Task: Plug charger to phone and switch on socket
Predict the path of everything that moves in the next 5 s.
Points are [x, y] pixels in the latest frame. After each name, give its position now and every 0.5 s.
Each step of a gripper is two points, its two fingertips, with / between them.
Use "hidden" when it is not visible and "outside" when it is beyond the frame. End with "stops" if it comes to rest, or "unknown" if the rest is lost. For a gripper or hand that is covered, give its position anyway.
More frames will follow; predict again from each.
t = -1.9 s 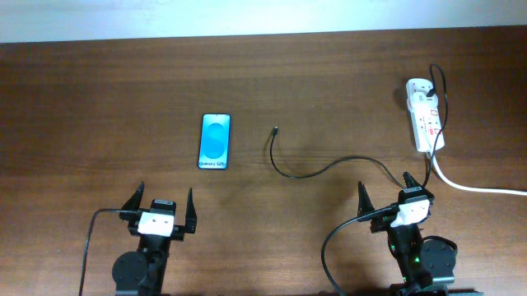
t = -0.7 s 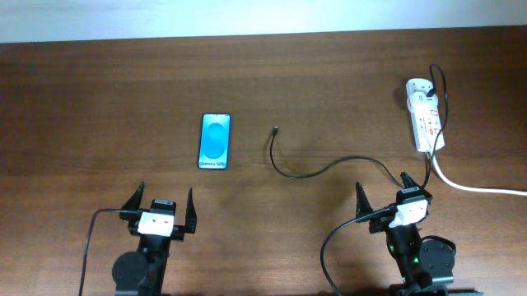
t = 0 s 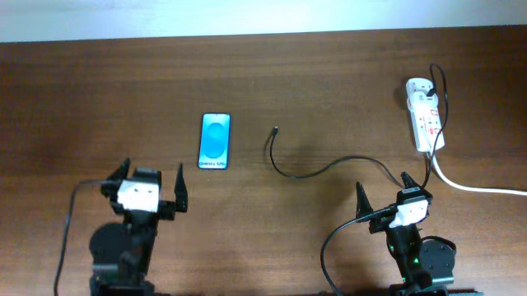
blue-screen smartphone: [214, 141] [214, 141] [214, 141] [214, 141] [214, 141] [215, 141] [216, 141] [218, 142] [210, 127] [203, 118] [202, 117]
robot's left gripper: [129, 162]/[179, 167] [157, 96]/[199, 102] [169, 96]/[207, 101] [160, 95]/[198, 89] [195, 119]/[232, 121] [199, 132]/[234, 133] [202, 138]/[235, 137] [206, 139]/[233, 138] [197, 133]/[225, 131] [188, 116]/[213, 101] [189, 115]/[213, 100]
robot's right gripper: [359, 183]/[402, 174] [359, 183]/[402, 174] [359, 183]/[402, 174] [359, 183]/[402, 174] [359, 183]/[402, 174] [359, 183]/[402, 174] [360, 181]/[399, 174] [349, 143]/[389, 135] [341, 143]/[378, 136] [288, 117]/[315, 121] [267, 129]/[290, 135]

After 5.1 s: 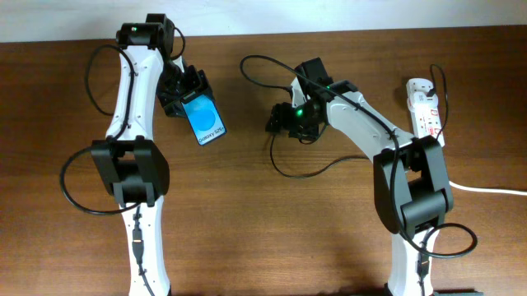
blue-screen smartphone: [202, 117] [220, 104] [239, 99] [248, 136] [269, 87] [266, 37] [262, 37] [249, 49] [239, 56] [222, 71] [214, 78]
robot's left gripper: [189, 115]/[213, 100] [212, 114]/[226, 87] [232, 113]/[244, 83] [248, 98]/[249, 98] [242, 86]/[248, 70] [250, 67]/[252, 49] [256, 64]/[260, 42] [260, 51]/[261, 46] [240, 61]/[243, 58] [217, 83]/[220, 82] [217, 81]/[220, 79]
robot's right gripper: [266, 128]/[289, 134] [275, 115]/[296, 121] [236, 115]/[265, 110] [249, 109]/[249, 109] [303, 55]/[303, 55] [297, 29]/[297, 29] [283, 43]/[283, 43] [278, 54]/[279, 55] [305, 106]/[343, 108] [303, 118]/[339, 118] [303, 118]/[339, 118]

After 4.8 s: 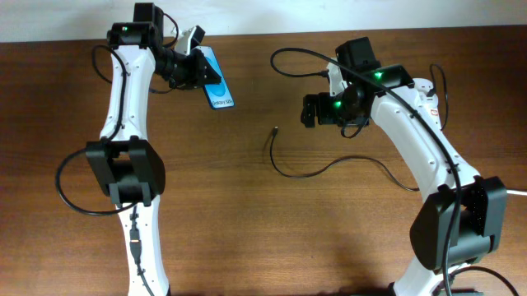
blue-screen smartphone: [214, 78] [214, 78] [216, 79] [198, 74] [187, 72] [192, 61] [214, 56] [234, 58] [236, 60] [239, 60] [241, 60]
black charger cable: [364, 157] [364, 157] [364, 157] [364, 157] [364, 157] [367, 155] [356, 153] [343, 153] stops
robot's left gripper: [217, 81]/[220, 80] [217, 80]/[220, 79] [218, 82]/[222, 80] [190, 74]/[193, 72] [191, 74]/[193, 72] [196, 68]/[198, 65] [242, 57]/[241, 55] [242, 58]/[242, 56] [242, 59]/[242, 56] [248, 61]/[248, 58] [248, 61]/[248, 58]
robot's right gripper: [303, 118]/[339, 118] [303, 118]/[339, 118] [303, 118]/[339, 118] [272, 134]/[284, 139] [264, 139]/[270, 142] [275, 126]/[275, 126] [244, 127]/[244, 127] [248, 113]/[249, 113] [247, 119]/[247, 119] [247, 119]/[247, 119] [253, 115]/[253, 115]

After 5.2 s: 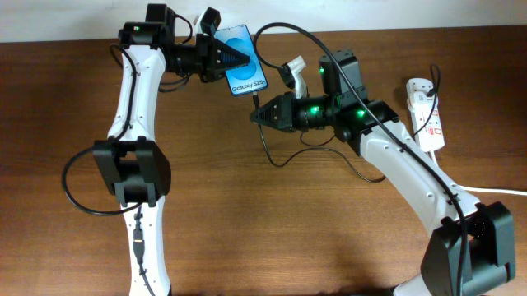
blue-screen smartphone: [241, 60] [243, 61] [245, 61] [249, 64] [255, 94] [250, 128] [246, 136] stops
robot's left gripper: [249, 61]/[249, 58] [251, 61]/[251, 59] [252, 61]/[252, 59] [261, 65]/[261, 62] [258, 93]/[260, 92] [254, 130]/[257, 130] [250, 141]/[256, 140] [237, 141]/[257, 140] [225, 132]/[253, 130] [190, 54]/[226, 58] [184, 43]/[222, 50]
robot's right gripper: [253, 116]/[253, 116] [249, 118]/[250, 118] [252, 114]/[252, 114] [257, 108]/[262, 110] [299, 104]/[316, 112] [310, 120]/[334, 127] [310, 122]/[335, 129] [309, 123]/[336, 130] [310, 124]/[335, 130] [432, 120]/[461, 141] [465, 109]/[496, 136]

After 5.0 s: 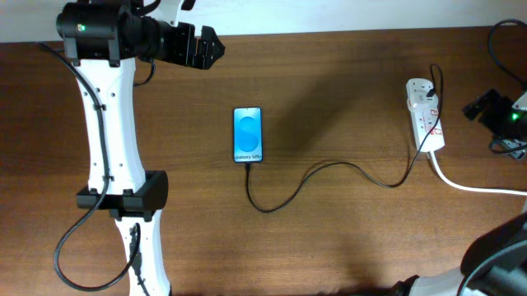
robot's left gripper: [184, 43]/[222, 50] [183, 43]/[222, 50] [183, 43]/[222, 50] [183, 43]/[222, 50] [184, 43]/[222, 50] [183, 43]/[222, 50] [183, 43]/[222, 50] [184, 43]/[222, 50] [183, 43]/[222, 50] [166, 65]/[212, 89] [140, 178]/[187, 185]
robot's right gripper: [465, 109]/[496, 136] [477, 109]/[503, 137] [438, 111]/[462, 133] [434, 110]/[461, 131] [435, 118]/[463, 139] [447, 143]/[495, 156] [388, 146]/[442, 125] [355, 188]/[396, 172] stops

